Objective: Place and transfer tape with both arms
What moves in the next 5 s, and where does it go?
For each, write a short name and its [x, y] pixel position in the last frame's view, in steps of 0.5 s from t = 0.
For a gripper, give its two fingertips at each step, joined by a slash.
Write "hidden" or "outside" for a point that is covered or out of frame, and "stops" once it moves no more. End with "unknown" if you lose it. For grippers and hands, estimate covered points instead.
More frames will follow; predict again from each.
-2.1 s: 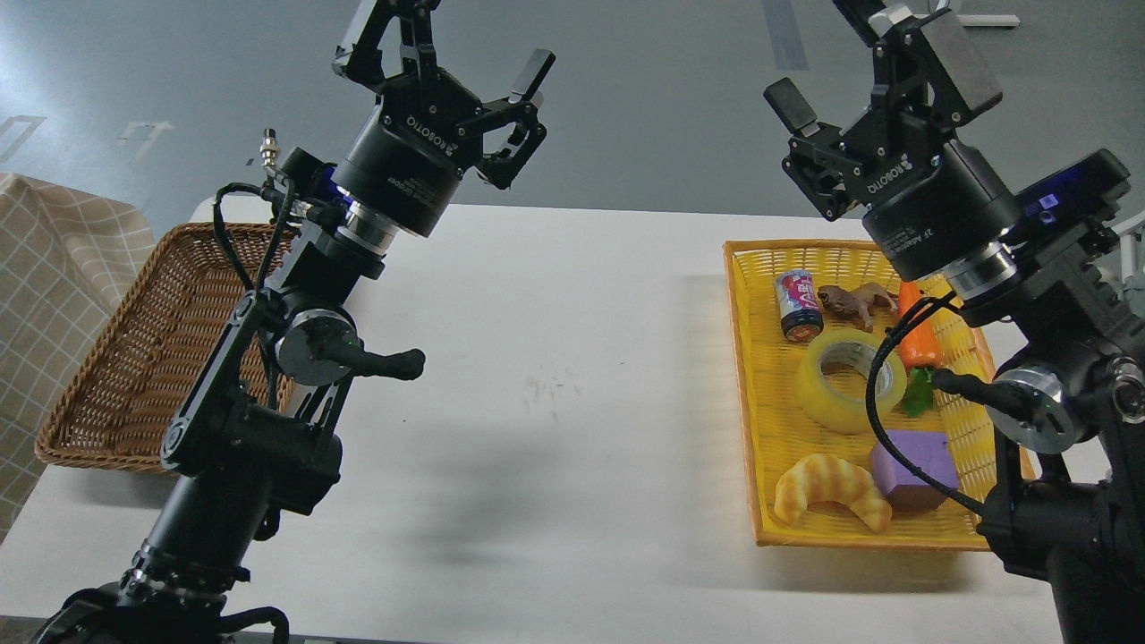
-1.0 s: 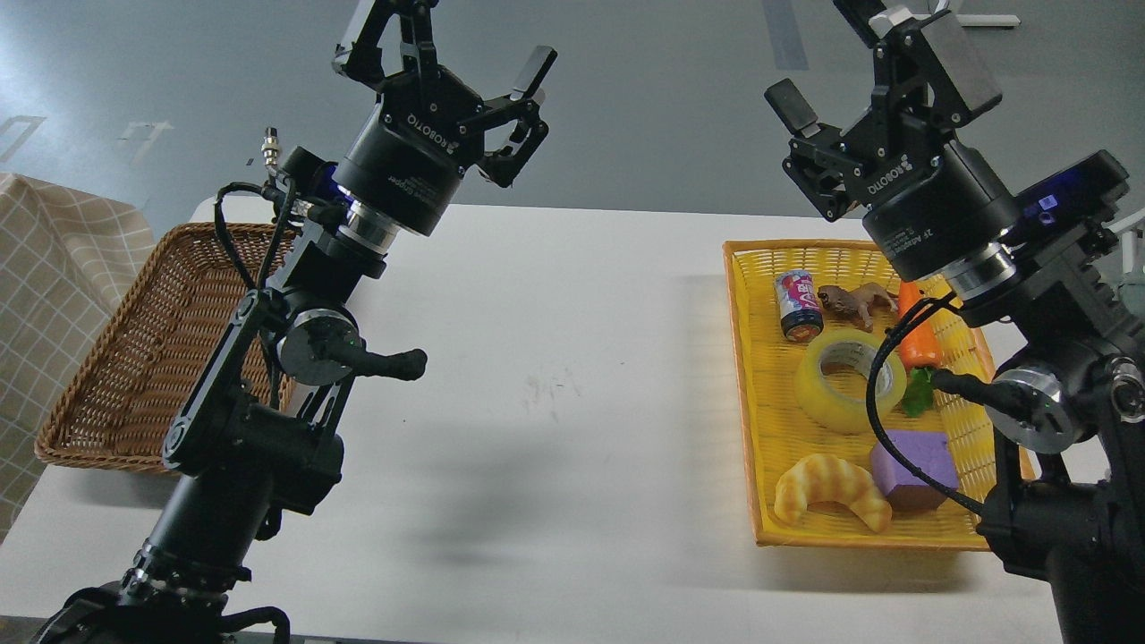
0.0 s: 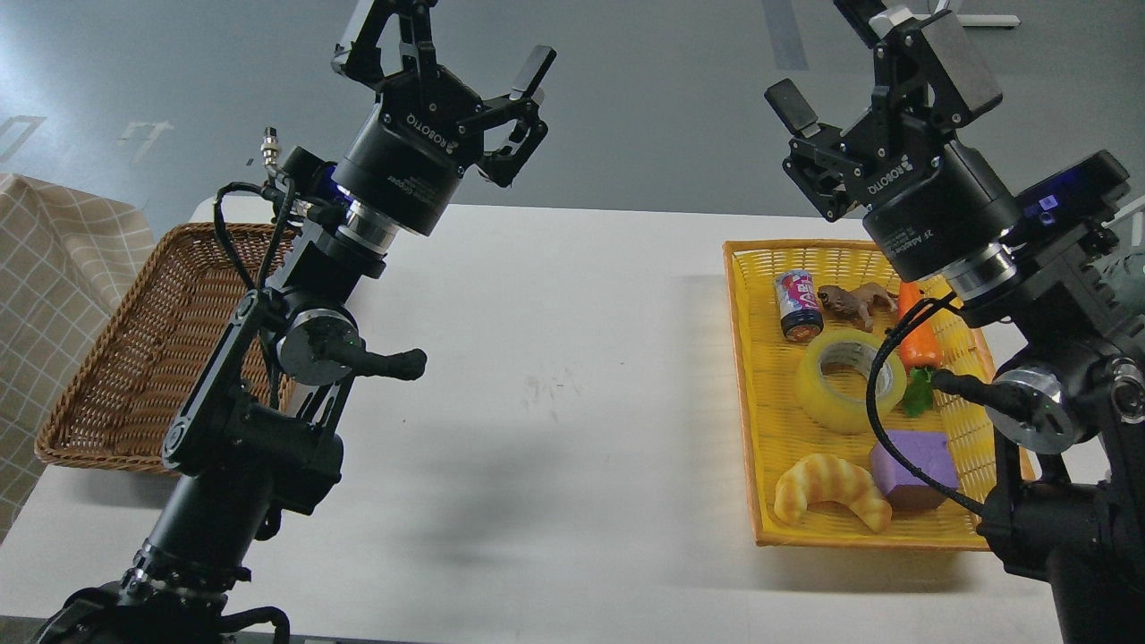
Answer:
robot's right gripper: outside/[778, 80] outside/[779, 79] [853, 48]/[852, 110] [941, 129]/[974, 169] [1040, 112]/[1049, 169] [1120, 63]/[1112, 133] [1023, 191]/[1078, 226] [908, 288]/[972, 303] [896, 317]/[953, 331] [861, 348]/[917, 359] [866, 362]/[910, 371]

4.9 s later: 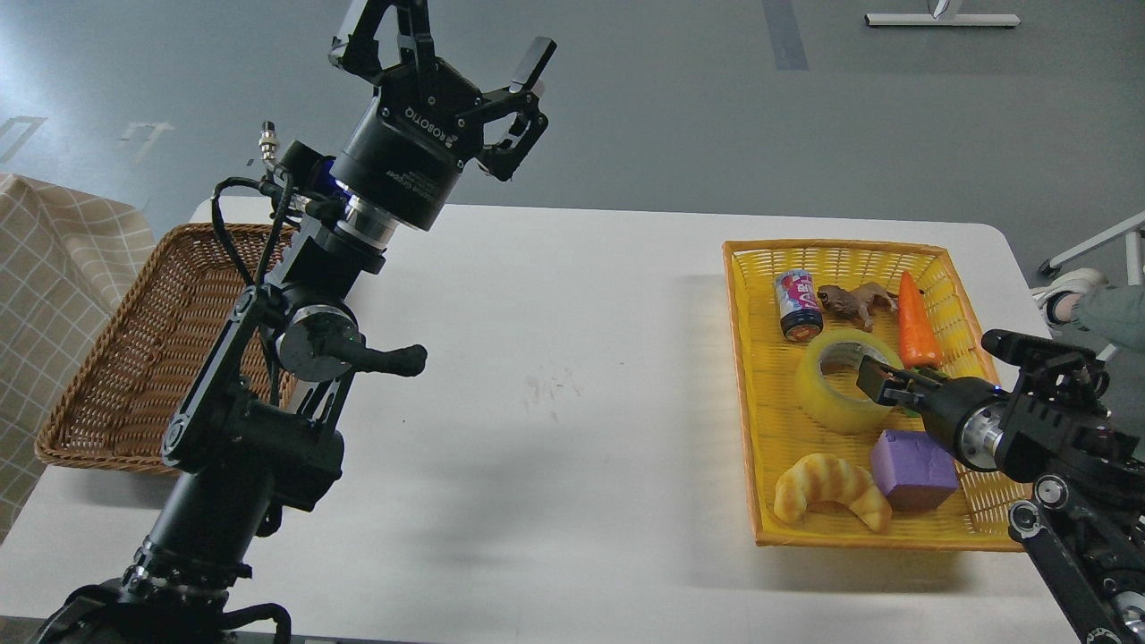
yellow tape roll: [850, 379] [850, 379] [849, 372] [843, 335] [838, 297] [638, 236] [536, 295] [562, 363] [571, 385] stops
robot's left gripper: outside/[537, 35] outside/[535, 34] outside/[534, 31] outside/[533, 34] outside/[533, 37] outside/[533, 34] outside/[532, 35] outside/[527, 34] outside/[519, 32] outside/[516, 33] outside/[483, 32]
robot's right gripper: [866, 362]/[910, 371] [857, 364]/[900, 374] [866, 368]/[898, 375] [873, 369]/[882, 372] [879, 304]/[888, 306] [709, 124]/[716, 124] [575, 294]/[580, 291] [586, 337]/[594, 333] [575, 371]/[623, 346] [576, 340]/[639, 316] [654, 82]/[719, 107]

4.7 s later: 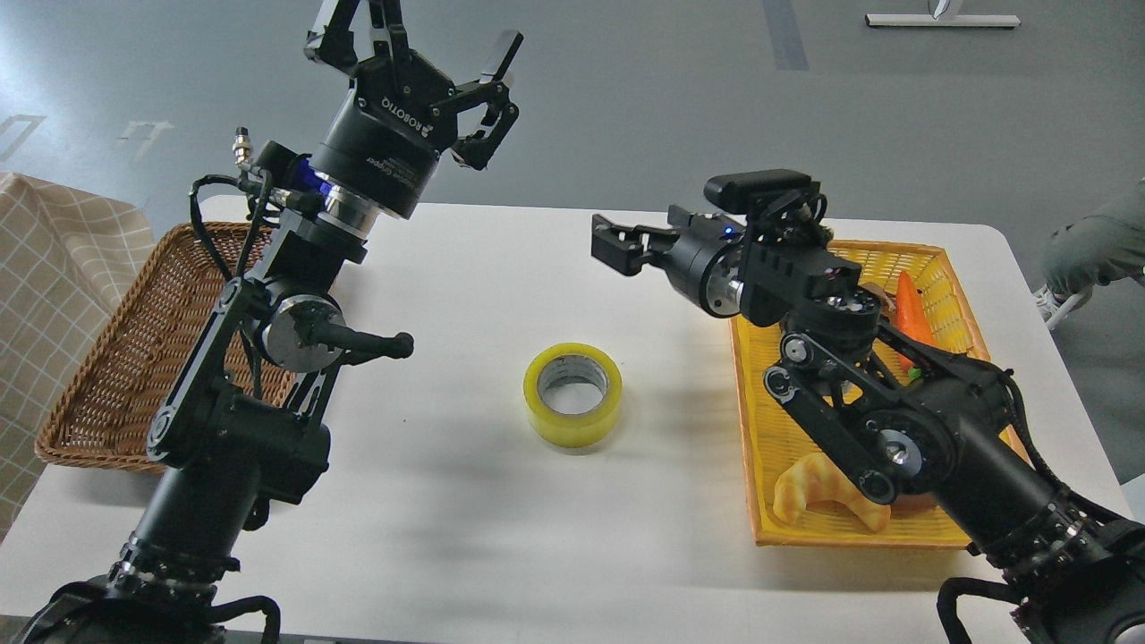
robot's left gripper: outside/[503, 28] outside/[477, 38] outside/[481, 53] outside/[479, 53] outside/[452, 76] [521, 204]/[466, 200] [546, 319]/[492, 288] [559, 353]/[507, 322] [582, 369]/[535, 336] [580, 362]/[557, 345] [577, 373]/[553, 354]
robot's right gripper: [594, 224]/[664, 216] outside/[744, 76] outside/[867, 21] outside/[866, 34] outside/[850, 25] outside outside outside outside outside outside

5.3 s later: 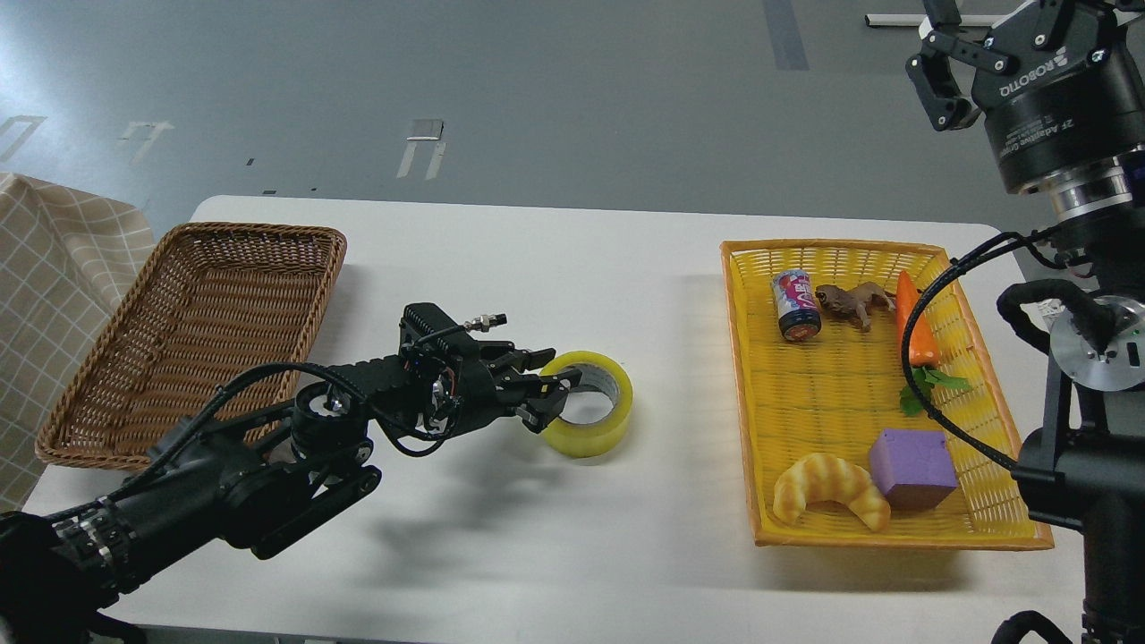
yellow tape roll: [583, 402] [585, 404] [580, 404] [561, 364] [463, 210] [298, 203] [207, 290] [218, 334] [237, 347] stops
robot's left gripper: [579, 376]/[556, 356] [577, 371]/[554, 352] [564, 374]/[560, 369] [570, 323]/[564, 318] [471, 169]/[465, 164] [271, 145]/[263, 140] [169, 262]/[160, 258] [196, 306]/[172, 298] [214, 312]/[148, 294] [304, 74]/[269, 102] outside

